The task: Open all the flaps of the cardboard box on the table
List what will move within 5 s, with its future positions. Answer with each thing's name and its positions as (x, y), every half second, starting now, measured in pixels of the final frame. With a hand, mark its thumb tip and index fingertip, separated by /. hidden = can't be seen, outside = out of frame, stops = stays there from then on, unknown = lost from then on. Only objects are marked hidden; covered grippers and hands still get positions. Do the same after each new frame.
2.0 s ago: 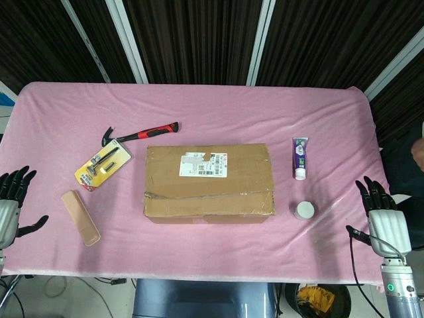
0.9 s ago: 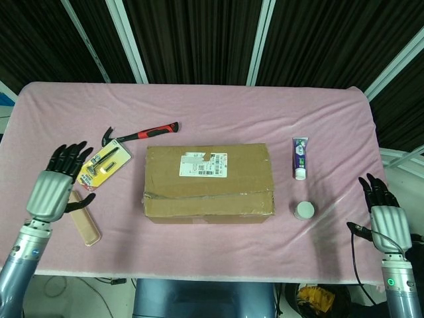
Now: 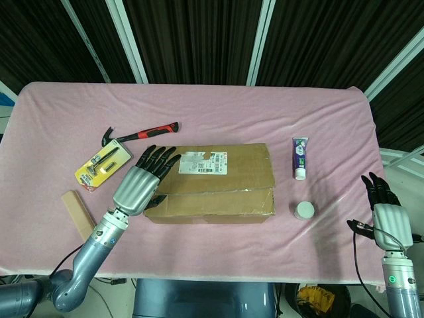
brown cardboard box: (209, 184) (209, 184) (209, 159) (208, 184) stops
left robot hand: (166, 195)/(180, 156) (167, 151)/(180, 113) (161, 113)/(172, 74) (125, 144)/(129, 103) (72, 194)/(68, 151) (60, 212)/(52, 169) stops
right robot hand: (348, 221)/(362, 176) (346, 222)/(361, 177) (345, 223)/(360, 178) (344, 220)/(358, 174) (332, 201)/(340, 159) (293, 160)/(278, 139) (249, 150)/(235, 136) (246, 156)/(233, 144) (245, 158)/(233, 145) (238, 160)/(224, 145) (239, 165)/(223, 143)

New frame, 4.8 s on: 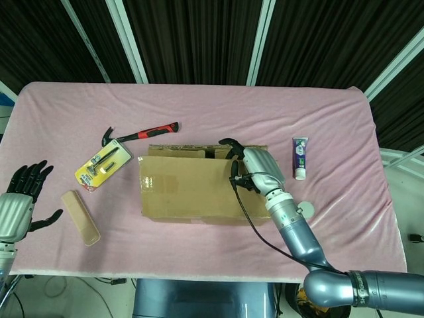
brown cardboard box: (207, 185) (207, 185) (207, 187) (208, 211) (208, 203) (209, 198) stops
left robot hand: (62, 211)/(52, 167) (62, 211)/(54, 168) (62, 210)/(54, 168) (62, 210)/(55, 168) (68, 207)/(66, 164) (93, 198)/(102, 162) (148, 183)/(178, 162) (201, 187)/(216, 182) (222, 184)/(213, 189) (222, 176)/(211, 184) (201, 164)/(195, 169)
right robot hand: (235, 161)/(220, 142) (244, 172)/(229, 146) (253, 184)/(232, 164) (267, 210)/(246, 191) (291, 215)/(284, 179) (318, 215)/(324, 171) (344, 208)/(357, 170) (343, 207)/(355, 170) (342, 207)/(354, 171) stops

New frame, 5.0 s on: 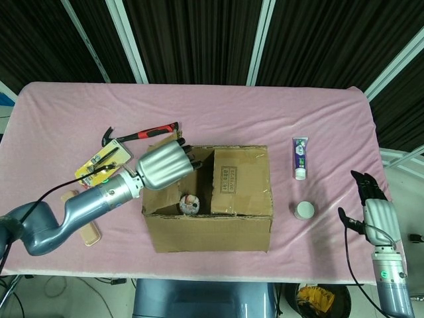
brown cardboard box: (208, 197) (204, 196) (193, 193) (201, 197) (203, 197) (203, 197) (203, 197) (203, 197) (203, 197) (205, 196) (209, 196)
left robot hand: (201, 164)/(195, 169) (152, 160)/(156, 158) (100, 170)/(121, 156) (79, 178)/(97, 154) (48, 209)/(42, 163) (50, 215)/(41, 171) (51, 214)/(42, 169) stops
right robot hand: (340, 208)/(352, 172) (338, 209)/(349, 173) (337, 210)/(348, 174) (337, 209)/(348, 172) (319, 196)/(317, 156) (258, 201)/(241, 156) (229, 204)/(215, 170) (205, 207)/(193, 181) (202, 210)/(191, 184) (213, 205)/(200, 180) (223, 205)/(210, 178)

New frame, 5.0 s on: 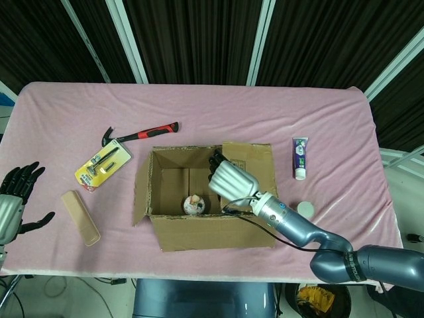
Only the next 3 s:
brown cardboard box: (209, 196) (209, 196) (210, 196) (211, 196) (215, 195) (218, 194) (224, 193)
right robot hand: (223, 205)/(210, 178) (240, 203)/(228, 168) (258, 201)/(247, 160) (278, 202)/(266, 156) (295, 209)/(274, 153) (313, 209)/(291, 154) (330, 212)/(311, 156)

